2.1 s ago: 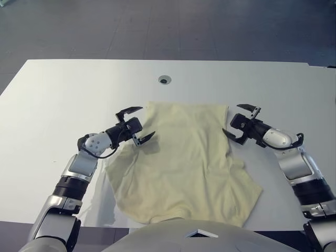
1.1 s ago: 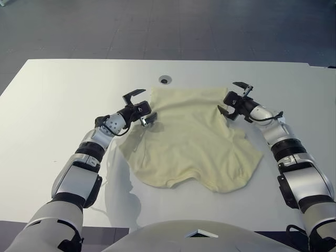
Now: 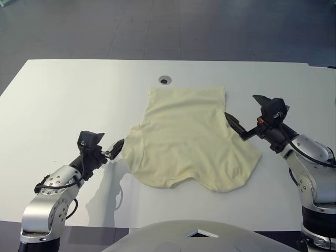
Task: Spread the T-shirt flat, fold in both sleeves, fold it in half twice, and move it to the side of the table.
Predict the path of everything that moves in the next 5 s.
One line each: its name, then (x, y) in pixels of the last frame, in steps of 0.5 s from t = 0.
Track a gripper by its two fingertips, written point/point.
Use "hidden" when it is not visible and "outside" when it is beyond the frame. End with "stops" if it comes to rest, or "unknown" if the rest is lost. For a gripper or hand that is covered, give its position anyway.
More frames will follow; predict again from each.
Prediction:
left gripper: (104, 133)/(124, 139) (117, 142)/(126, 144) (122, 142)/(126, 143) (141, 135)/(145, 135) (161, 152)/(164, 153) (162, 143)/(169, 152) (149, 122)/(166, 139) (140, 117)/(160, 139) (146, 138)/(160, 162) (149, 139)/(162, 164) (149, 139)/(162, 164)
right gripper: (253, 96)/(225, 112) (249, 98)/(221, 115) (260, 101)/(229, 116) (269, 137)/(244, 139) (261, 147)/(249, 148) (262, 152)/(249, 153) (261, 153)/(248, 154) (253, 151)/(249, 151) (250, 141)/(247, 141) (230, 140)/(228, 140) (209, 150)/(207, 151)

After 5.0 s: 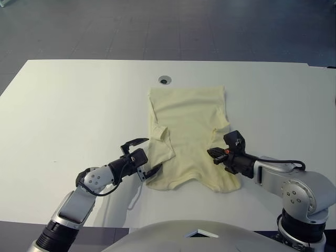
pale yellow T-shirt: (190, 140) (190, 140) (190, 140) (190, 140) (190, 140) (190, 140) (190, 140) (189, 141) (188, 148) (189, 159) (189, 171)
left gripper: (149, 139)/(162, 164) (144, 143)/(152, 169) (139, 146)/(143, 175) (137, 150)/(137, 179) (147, 152)/(147, 180) (153, 161)/(151, 180) (153, 169)/(151, 177) (152, 174)/(151, 178) (149, 181)/(148, 186) (146, 185)/(145, 189) (139, 194)/(138, 199)
right gripper: (209, 150)/(207, 151) (221, 151)/(221, 162) (232, 152)/(235, 174) (240, 153)/(245, 183) (230, 154)/(237, 185) (229, 161)/(236, 183) (231, 168)/(236, 178) (231, 171)/(235, 176) (234, 172)/(238, 178) (240, 174)/(244, 182) (247, 186)/(252, 195)

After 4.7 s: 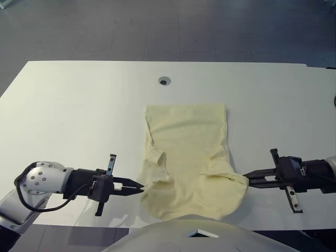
pale yellow T-shirt: (190, 163) (189, 175) (186, 163) (184, 151) (184, 138) (186, 129) (185, 123) (182, 122) (181, 122) (179, 124) (174, 135)
left gripper: (144, 186)/(144, 191) (135, 200)/(134, 205) (141, 166)/(141, 172) (144, 140)/(144, 145) (146, 126)/(146, 130) (152, 120)/(150, 123) (153, 116)/(151, 117) (142, 104)/(147, 107) (146, 105)/(155, 114) (158, 119)/(164, 132) (157, 137)/(159, 148)
right gripper: (243, 175)/(247, 183) (250, 193)/(255, 203) (237, 156)/(239, 165) (229, 132)/(228, 139) (225, 123)/(224, 127) (221, 117)/(222, 119) (222, 110)/(222, 112) (227, 95)/(225, 97) (222, 96)/(220, 98) (216, 109)/(214, 115) (225, 111)/(220, 128)

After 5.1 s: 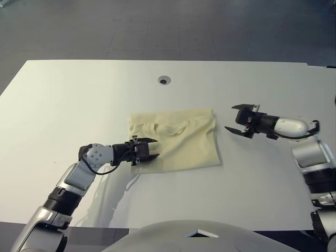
pale yellow T-shirt: (174, 141) (164, 177) (163, 173) (162, 170) (161, 166) (161, 166) (161, 166) (160, 163) (164, 155) (172, 159) (177, 159)
left gripper: (158, 141)/(160, 154) (151, 169)/(151, 195) (146, 152)/(149, 181) (141, 136)/(148, 167) (135, 119)/(146, 152) (122, 116)/(138, 136) (126, 132)/(135, 159) (126, 135)/(127, 163) (139, 118)/(130, 139) (162, 119)/(149, 132) (175, 118)/(162, 127)
right gripper: (232, 107)/(224, 126) (223, 112)/(212, 143) (220, 114)/(208, 143) (216, 116)/(205, 143) (213, 118)/(201, 144) (222, 114)/(206, 128) (218, 110)/(205, 133) (211, 113)/(204, 138) (210, 127)/(210, 155) (205, 145)/(209, 177) (210, 147)/(211, 182)

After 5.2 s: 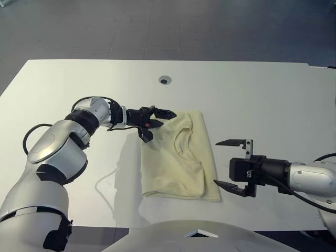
pale yellow T-shirt: (178, 156) (178, 156) (178, 156) (178, 156) (178, 156) (178, 156) (178, 155) (178, 155) (178, 159) (179, 176) (179, 170)
left gripper: (177, 115)/(164, 123) (177, 87)/(171, 101) (151, 134)/(148, 154) (146, 160)/(141, 181) (155, 166)/(149, 190) (158, 171)/(153, 193) (158, 175)/(153, 192) (156, 183)/(153, 192) (152, 189)/(150, 195) (153, 203)/(150, 209) (144, 190)/(144, 197)
right gripper: (215, 144)/(213, 180) (223, 139)/(227, 171) (217, 158)/(225, 190) (209, 164)/(219, 196) (199, 164)/(212, 195) (196, 169)/(209, 195) (197, 177)/(209, 194) (200, 183)/(209, 193) (201, 186)/(208, 194) (213, 199)/(219, 207) (212, 176)/(212, 183)

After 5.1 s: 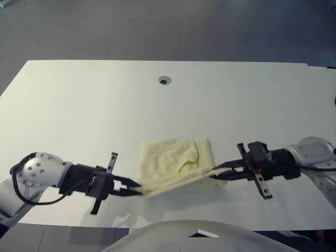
pale yellow T-shirt: (178, 168) (177, 161) (178, 154) (178, 153) (178, 153) (200, 141) (222, 130) (245, 118) (285, 126) stops
left gripper: (142, 186)/(143, 194) (148, 143)/(151, 149) (152, 131)/(154, 138) (148, 113)/(154, 126) (143, 93)/(154, 112) (142, 94)/(156, 116) (140, 95)/(157, 120) (139, 96)/(159, 124) (145, 93)/(168, 118) (141, 79)/(169, 101) (122, 75)/(155, 88)
right gripper: (212, 169)/(209, 176) (204, 138)/(198, 145) (203, 131)/(197, 137) (205, 115)/(199, 122) (207, 95)/(200, 104) (217, 98)/(210, 103) (227, 100)/(220, 102) (237, 103)/(230, 100) (284, 110)/(270, 107) (312, 52)/(275, 54) (245, 88)/(213, 97)

